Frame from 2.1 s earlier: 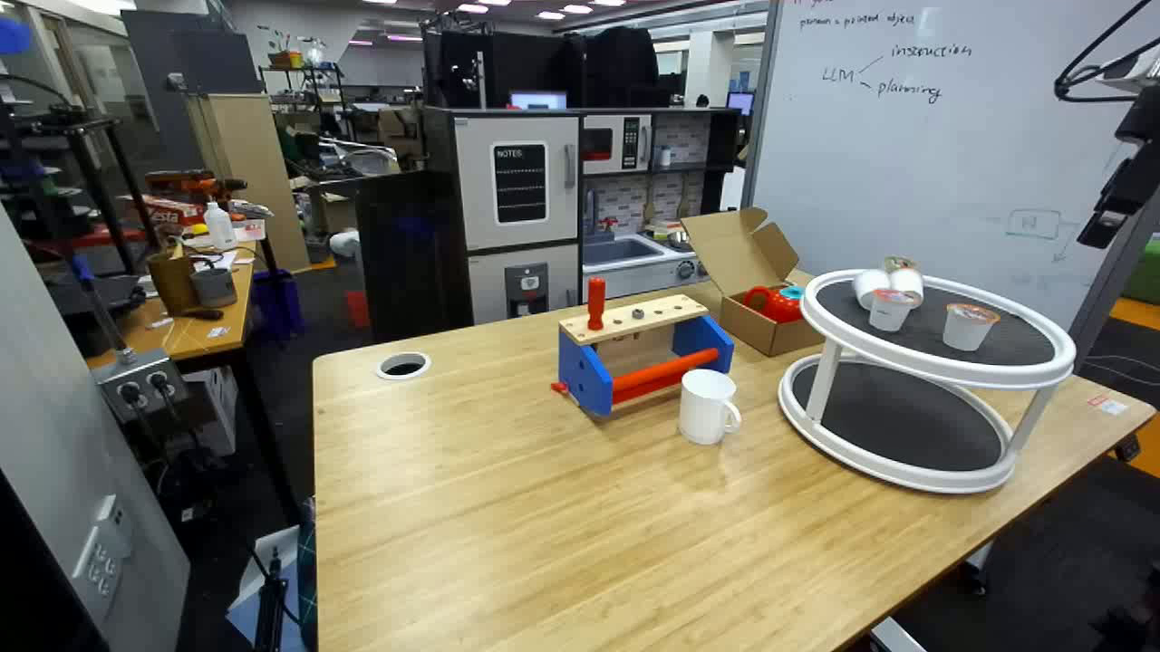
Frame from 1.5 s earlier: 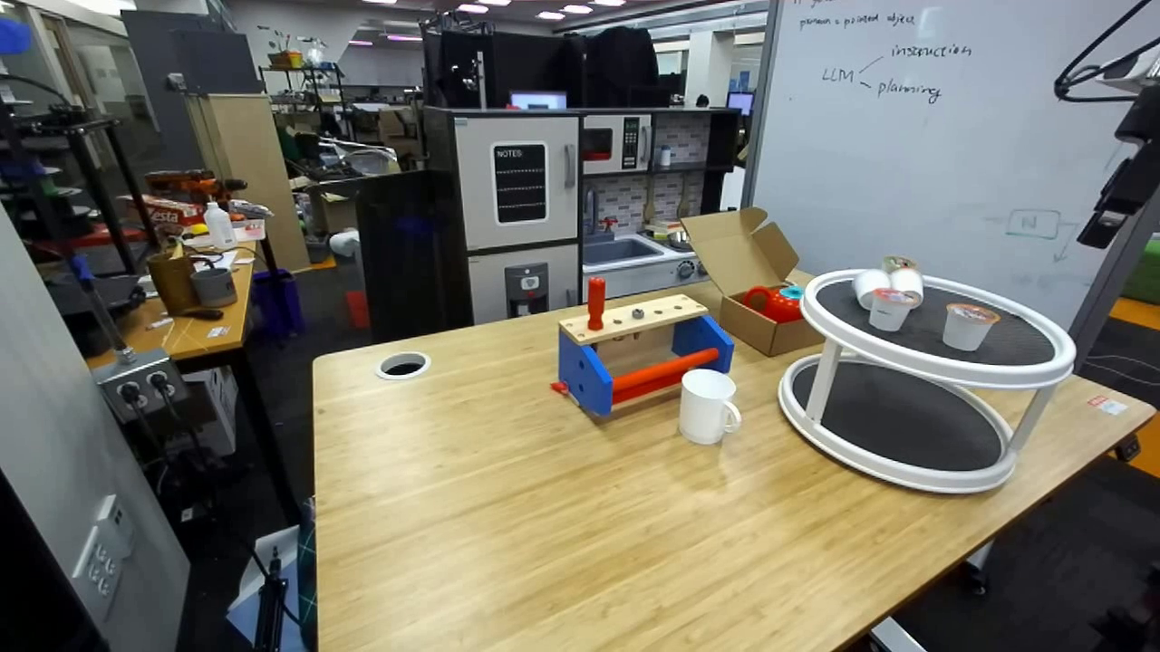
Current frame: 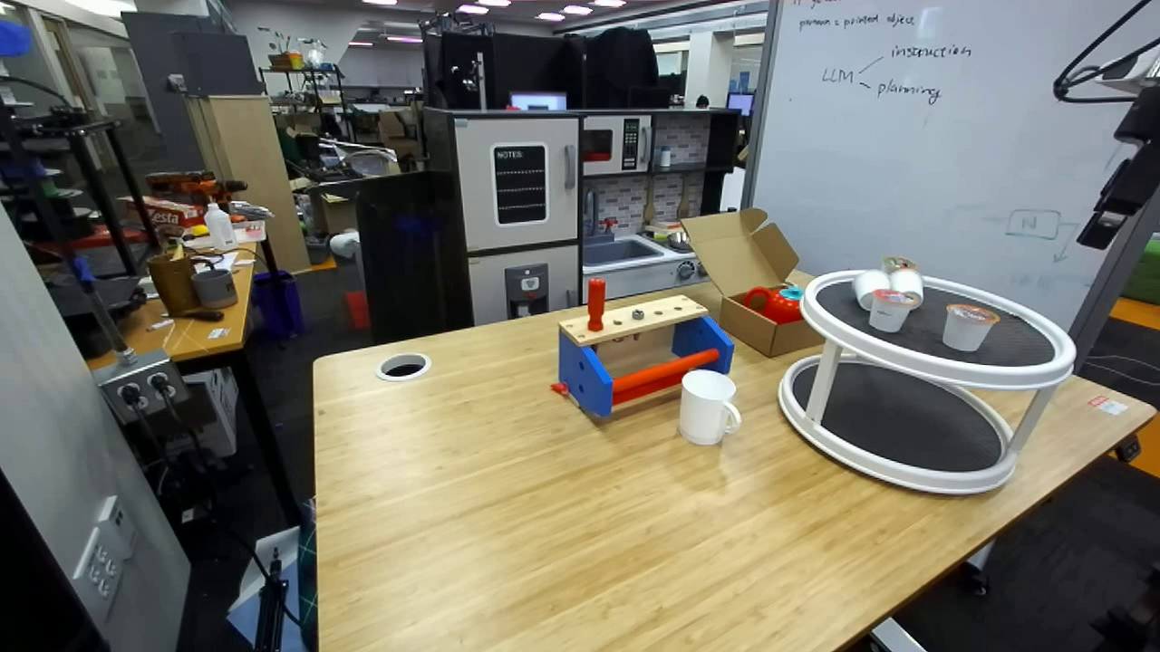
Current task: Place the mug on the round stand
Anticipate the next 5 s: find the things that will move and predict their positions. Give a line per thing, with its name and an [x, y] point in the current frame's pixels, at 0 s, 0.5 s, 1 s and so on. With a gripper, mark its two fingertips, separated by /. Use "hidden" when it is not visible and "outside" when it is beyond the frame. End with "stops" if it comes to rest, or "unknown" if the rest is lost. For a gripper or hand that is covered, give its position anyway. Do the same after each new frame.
gripper: [1088, 245]/[1092, 247] [1081, 245]/[1087, 248] [1057, 256]/[1069, 265] [997, 269]/[1021, 293] [913, 266]/[921, 294] [909, 266]/[919, 292] [880, 283]/[908, 311] [866, 304]/[896, 342] [865, 305]/[895, 343] [841, 297]/[865, 338] [743, 245]/[738, 291]

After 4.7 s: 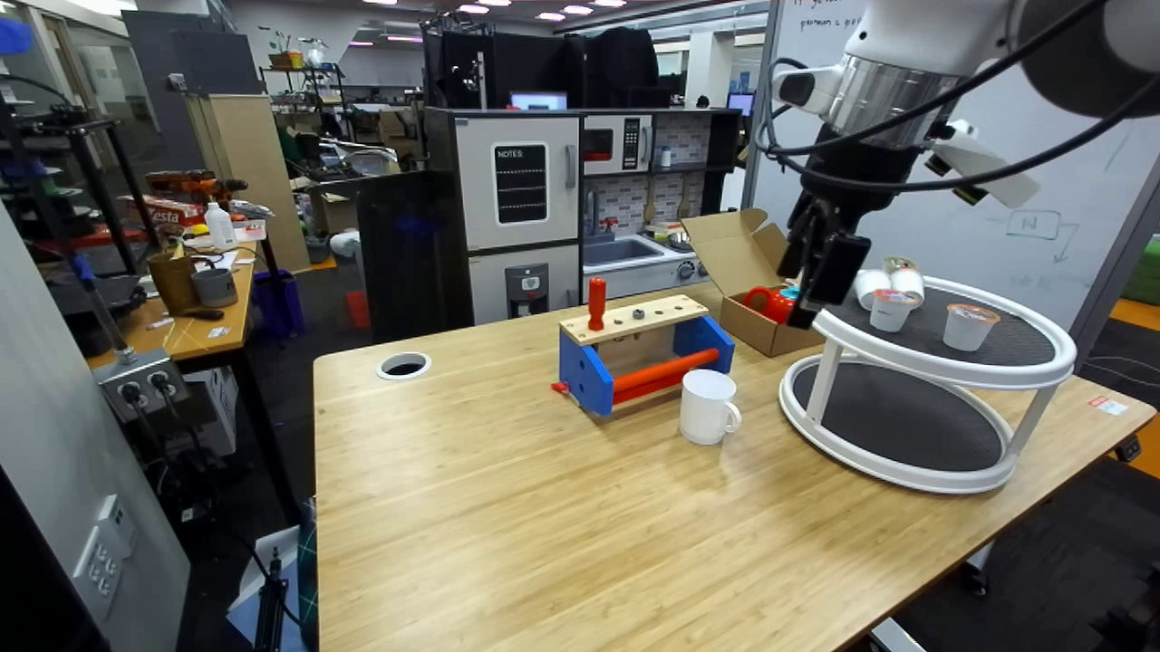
gripper: [786, 279]/[796, 324] [735, 226]/[724, 272] [735, 227]/[723, 273] [702, 197]/[681, 240] [697, 192]/[660, 228] [687, 201]/[647, 235] [694, 206]/[652, 235] [690, 255]/[646, 280] [688, 289]/[644, 316] stops

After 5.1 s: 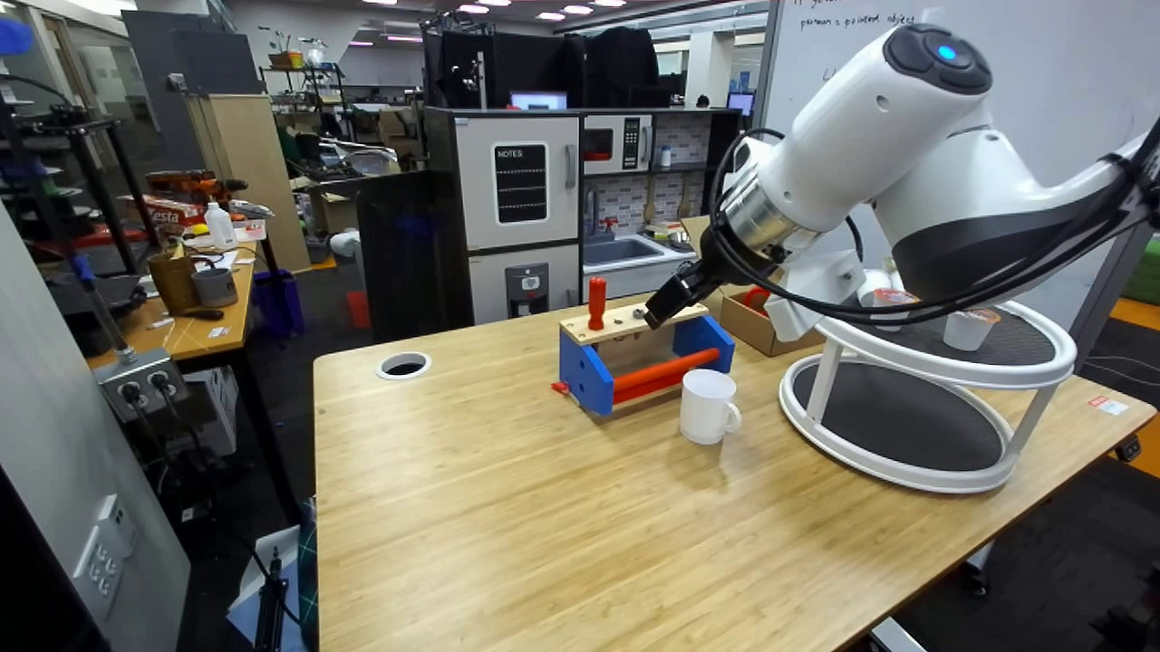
gripper: [695, 297]/[651, 323] [717, 340]/[672, 367] [719, 378]/[670, 401] [719, 379]/[670, 403] [726, 377]/[678, 403] [744, 382]/[696, 411] [772, 400]/[722, 428] [758, 386]/[708, 412] [757, 402]/[708, 428] stops

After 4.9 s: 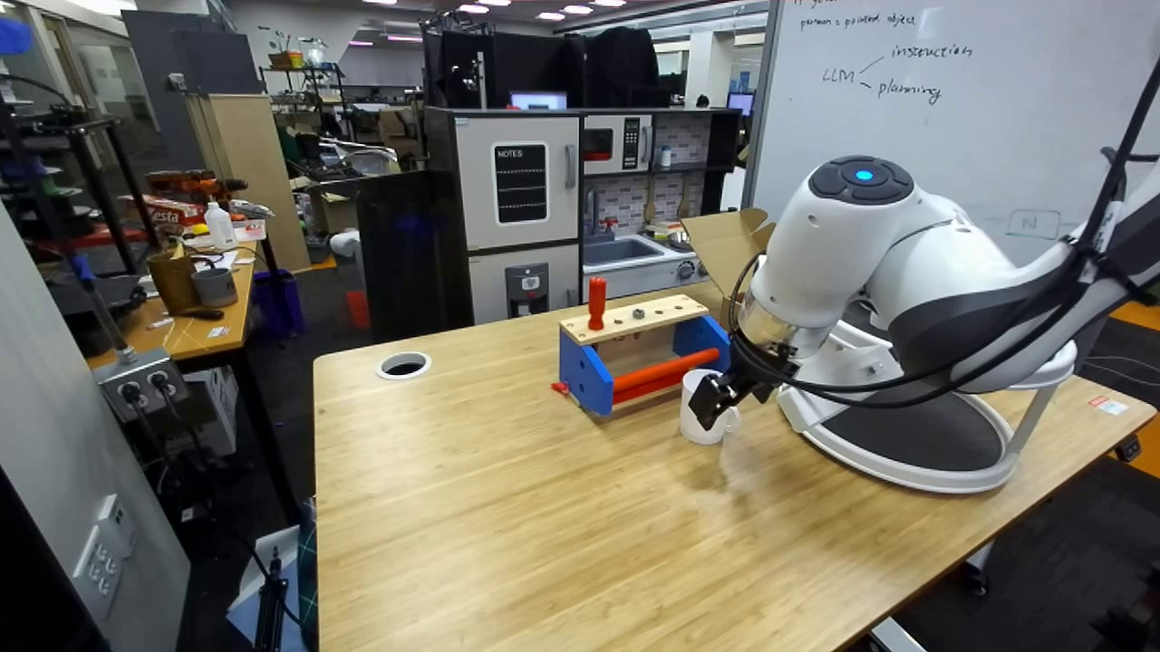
white mug: [709, 407] [709, 407] [709, 407] [709, 407] [709, 407] [707, 406] [705, 404] [699, 405] [690, 372] [703, 349] [723, 321]
gripper: [755, 402]/[705, 426] [750, 409]/[700, 433] [751, 415]/[700, 438] [752, 416]/[701, 438] [751, 416]/[703, 438] [737, 426]/[714, 436] [728, 432]/[723, 434] [724, 434]/[719, 436] [710, 401]/[705, 404] [732, 378]/[728, 381] [749, 351]/[744, 355]

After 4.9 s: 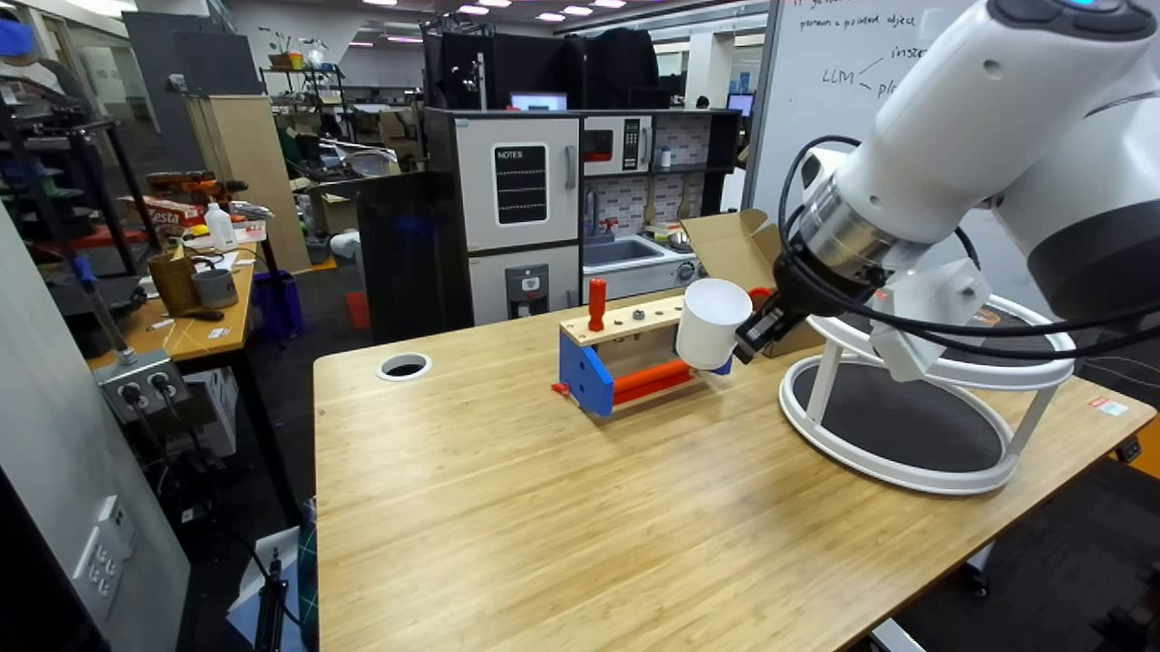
white mug: [714, 326] [778, 291] [843, 256] [906, 224] [952, 235] [991, 247] [1040, 279] [1046, 282] [1052, 249] [1036, 223] [977, 230]
gripper: [745, 354]/[740, 357] [789, 318]/[784, 321] [881, 258]/[875, 261] [942, 256]/[934, 258] [983, 266]/[974, 267] [1020, 278]/[1010, 278] [1068, 310]/[1057, 310] [1073, 315]/[1062, 314] [1079, 281]/[1068, 280] [1059, 252]/[1049, 252] [989, 253]/[981, 252]

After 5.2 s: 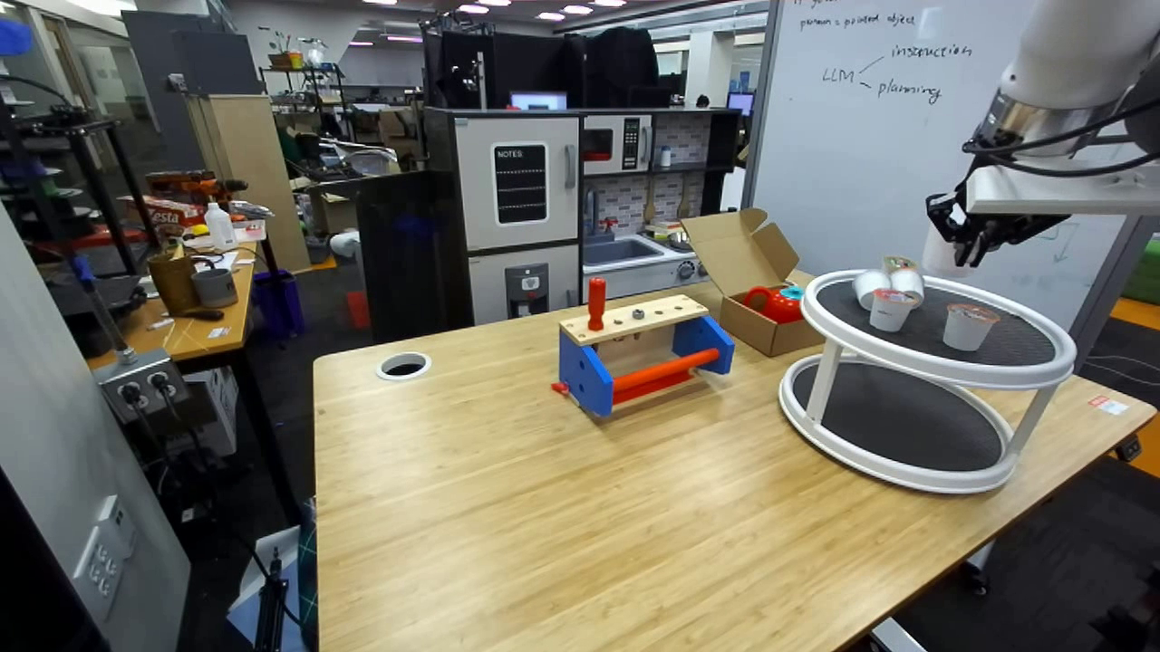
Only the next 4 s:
white mug: [953, 237] [945, 268] [953, 281] [959, 295] stops
gripper: [969, 263]/[961, 263] [957, 297]/[949, 296] [971, 308]/[962, 307] [989, 311]/[945, 306] [1007, 309]/[930, 301] [1012, 307]/[923, 298] [965, 261]/[883, 262] [918, 266]/[852, 281] [914, 267]/[850, 282]

